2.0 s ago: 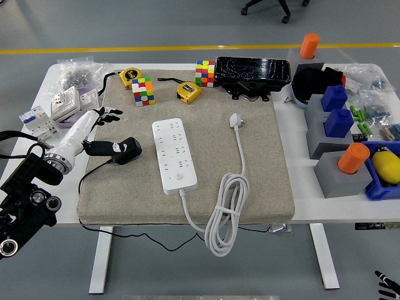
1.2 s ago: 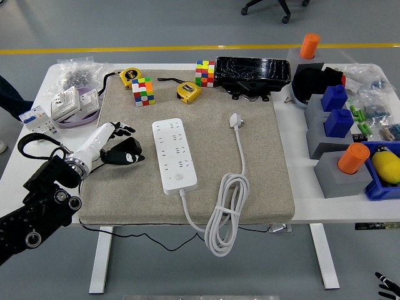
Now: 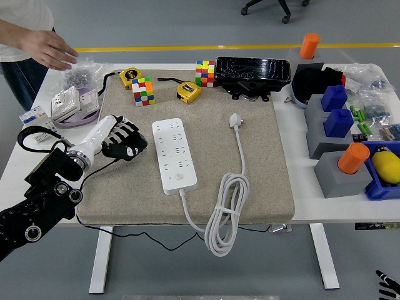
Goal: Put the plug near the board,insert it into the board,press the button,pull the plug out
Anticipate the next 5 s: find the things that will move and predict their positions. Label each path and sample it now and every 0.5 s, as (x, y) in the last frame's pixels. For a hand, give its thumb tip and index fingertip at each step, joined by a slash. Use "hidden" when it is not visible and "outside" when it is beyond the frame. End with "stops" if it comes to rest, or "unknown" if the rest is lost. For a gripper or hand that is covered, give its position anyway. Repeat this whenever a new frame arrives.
black power adapter plug: (132, 146) (154, 141) (153, 147) (153, 150) stops
left robot hand: (138, 150)/(138, 129) (157, 147)/(162, 124) (156, 153)/(162, 131) (156, 156)/(162, 135) (155, 157)/(161, 137) (154, 159)/(159, 139) (153, 159)/(159, 139) (164, 163)/(161, 118) (155, 154)/(153, 119) (155, 161)/(153, 141) (161, 157)/(159, 141)
human hand: (65, 43)/(78, 55) (168, 95)/(175, 116) (167, 101)/(174, 120) (166, 101)/(174, 120) (167, 100)/(174, 120) (169, 97)/(174, 120) stops

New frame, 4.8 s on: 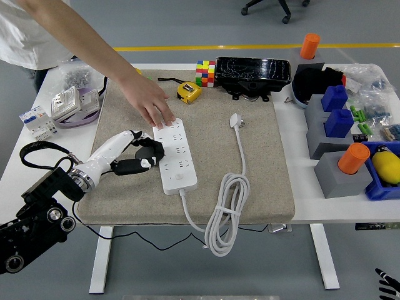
left robot hand: (156, 159)/(154, 141) (170, 155)/(166, 141) (183, 153)/(178, 141) (186, 150)/(181, 136) (182, 156)/(178, 143) (170, 183)/(179, 157) (169, 188)/(181, 165) (169, 189)/(181, 168) (171, 191)/(182, 174) (170, 191)/(181, 176) (169, 190)/(180, 177)

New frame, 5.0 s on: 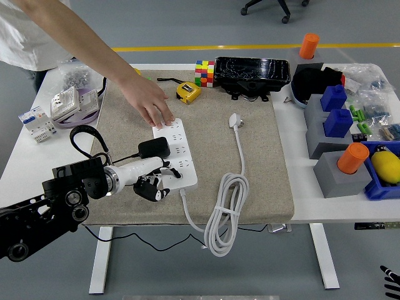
left robot hand: (169, 190)/(180, 177) (177, 175)/(183, 158) (181, 164)/(185, 143) (173, 172)/(184, 146) (168, 183)/(182, 161) (167, 188)/(180, 169) (165, 190)/(179, 174) (166, 190)/(179, 175) (170, 178)/(181, 167) (161, 149)/(168, 130) (162, 151)/(161, 124)
right robot hand: (381, 267)/(384, 278) (382, 269)/(386, 280) (384, 270)/(388, 281) (387, 269)/(390, 281) (388, 268)/(391, 280) (389, 268)/(392, 280) (389, 267)/(394, 279) (389, 268)/(394, 280) (390, 269)/(394, 280) (388, 271)/(392, 283) (388, 272)/(392, 284)

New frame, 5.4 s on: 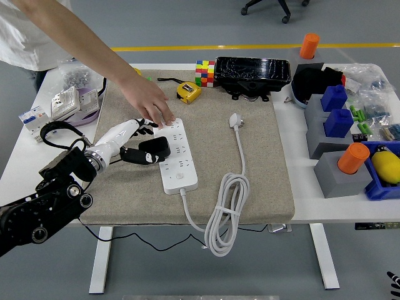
black power adapter plug: (154, 149) (155, 148) (155, 143) (138, 141) (135, 149) (132, 152) stops
left robot hand: (164, 159)/(157, 126) (161, 159)/(157, 136) (157, 154)/(156, 132) (141, 151)/(138, 130) (138, 157)/(135, 136) (128, 143)/(121, 121) (106, 117)/(93, 101) (88, 112)/(76, 99) (89, 117)/(79, 106) (91, 123)/(82, 110) (94, 126)/(86, 114)
right robot hand: (388, 272)/(391, 285) (387, 274)/(391, 286) (387, 275)/(391, 287) (386, 276)/(390, 288) (386, 276)/(389, 288) (384, 278)/(388, 290) (381, 276)/(384, 288) (378, 271)/(381, 283) (377, 270)/(381, 282) (379, 274)/(383, 286) (378, 280)/(382, 292)
human hand: (168, 99)/(174, 119) (169, 99)/(174, 119) (168, 99)/(175, 119) (170, 93)/(176, 111) (154, 56)/(158, 61) (98, 1)/(96, 7) outside outside outside outside outside

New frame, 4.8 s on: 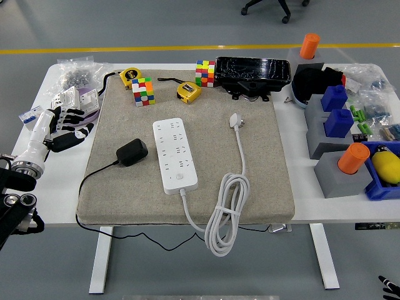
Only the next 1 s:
right robot hand: (379, 277)/(383, 289) (376, 284)/(380, 296) (375, 284)/(379, 296)

